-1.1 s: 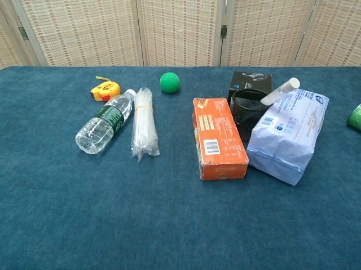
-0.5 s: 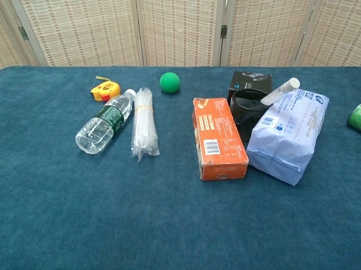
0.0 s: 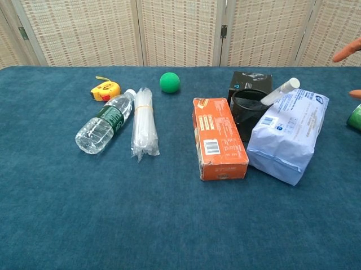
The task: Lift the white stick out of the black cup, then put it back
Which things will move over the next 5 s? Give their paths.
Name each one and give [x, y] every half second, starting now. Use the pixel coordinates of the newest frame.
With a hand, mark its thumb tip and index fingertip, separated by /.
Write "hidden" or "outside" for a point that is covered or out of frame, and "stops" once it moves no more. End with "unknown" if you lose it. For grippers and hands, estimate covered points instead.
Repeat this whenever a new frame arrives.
white translucent stick with cap: [266, 101] [266, 101] [266, 100] [265, 97] [269, 77] [290, 39] [303, 32] [314, 40] [306, 39] [312, 42] [298, 38]
five-fingered robot hand: [350, 93]/[334, 60] [295, 104]/[284, 81] [270, 105]/[264, 93] [268, 100]/[263, 92] [271, 77]/[266, 70] [295, 37]/[288, 29] [317, 18]/[309, 11] [324, 31]/[316, 24] [323, 22]/[313, 17] [317, 38]/[310, 32] [313, 23]/[305, 18]

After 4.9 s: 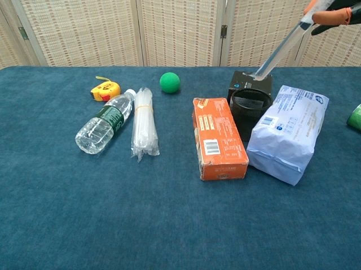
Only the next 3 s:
white translucent stick with cap: [294, 37] [306, 42] [284, 43] [265, 68] [261, 88] [272, 96] [272, 96]
five-fingered robot hand: [313, 17]/[305, 13] [311, 38]/[304, 32] [294, 32]/[287, 27] [268, 65]/[262, 60] [266, 89]/[257, 72] [301, 88]/[290, 34] outside

